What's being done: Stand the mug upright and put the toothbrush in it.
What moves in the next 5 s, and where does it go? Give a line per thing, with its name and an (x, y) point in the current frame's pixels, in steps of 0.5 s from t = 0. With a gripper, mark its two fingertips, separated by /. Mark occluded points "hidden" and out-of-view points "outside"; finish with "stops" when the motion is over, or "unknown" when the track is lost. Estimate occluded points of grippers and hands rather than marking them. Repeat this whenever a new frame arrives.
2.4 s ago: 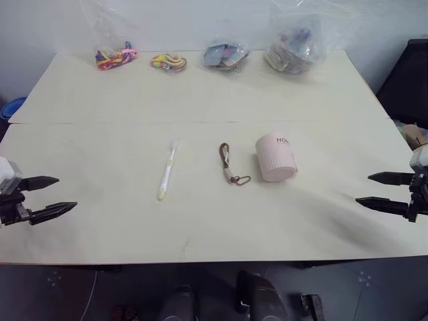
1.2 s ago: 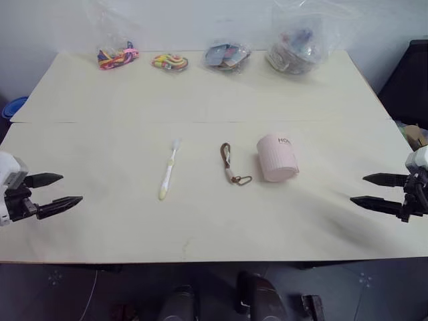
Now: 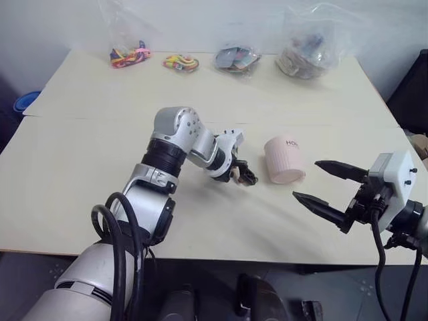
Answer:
brown strap keychain: (238, 169) (243, 168) (239, 155) (178, 129) (106, 151) (52, 167) (46, 173) hidden hidden hidden hidden
pink mug: (284, 160) (289, 161) (288, 161) (280, 159) (281, 159) (284, 160) (277, 159) (267, 162) (265, 163) (262, 163) (259, 164)
left gripper: (255, 177)/(253, 184) (249, 174)/(247, 181) (246, 163)/(243, 168) (180, 136)/(179, 142) (100, 152)/(100, 158) (28, 142)/(27, 148) (166, 139)/(170, 166) (195, 136)/(201, 166) (194, 135)/(200, 164) stops
right gripper: (314, 162)/(292, 193) (314, 163)/(291, 195) (310, 158)/(286, 190) (296, 157)/(276, 191) (274, 157)/(263, 192) (263, 150)/(256, 182) (286, 148)/(285, 156) (280, 155)/(281, 160) (280, 157)/(282, 161) (276, 160)/(278, 164) (273, 161)/(275, 167)

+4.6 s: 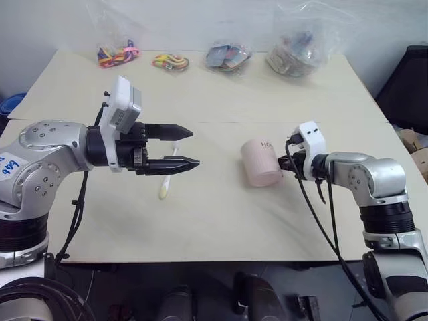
brown strap keychain: hidden hidden (46, 173) hidden hidden hidden hidden (35, 180) hidden hidden (51, 165)
pink mug: (261, 162) (258, 164) (258, 163) (256, 162) (250, 167) (244, 168) (236, 167) (227, 167) (230, 162) (237, 162) (237, 162)
white and yellow toothbrush: (170, 169) (170, 169) (171, 168) (169, 168) (169, 168) (167, 168) (164, 169) (161, 171) (169, 169) (176, 166) (176, 166)
left gripper: (194, 134)/(200, 162) (195, 133)/(201, 162) (170, 127)/(181, 152) (182, 126)/(192, 152) (191, 125)/(201, 151) (187, 126)/(196, 152) (178, 130)/(188, 154) (169, 133)/(179, 156) (176, 138)/(184, 158) (171, 140)/(172, 145) (186, 156)/(186, 160)
right gripper: (275, 160)/(276, 165) (272, 161)/(274, 167) (263, 129)/(262, 133) (273, 149)/(274, 151) (267, 160)/(265, 166) (261, 156)/(260, 167) (256, 146)/(252, 165) (250, 136)/(243, 162) (264, 144)/(249, 162) (277, 134)/(269, 171) (265, 130)/(253, 165)

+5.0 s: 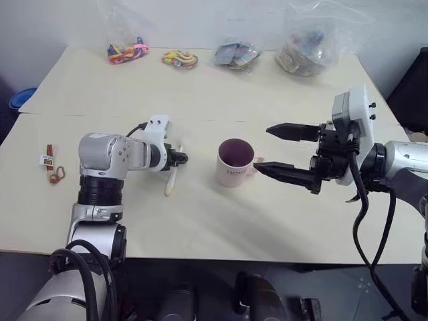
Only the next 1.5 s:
white and yellow toothbrush: (176, 166) (177, 154) (220, 129) (244, 136)
left gripper: (186, 156)/(186, 160) (182, 146)/(181, 150) (224, 120)/(228, 125) (245, 107)/(257, 114)
right gripper: (265, 130)/(253, 165) (274, 134)/(259, 165) (287, 132)/(270, 161) (296, 130)/(276, 158)

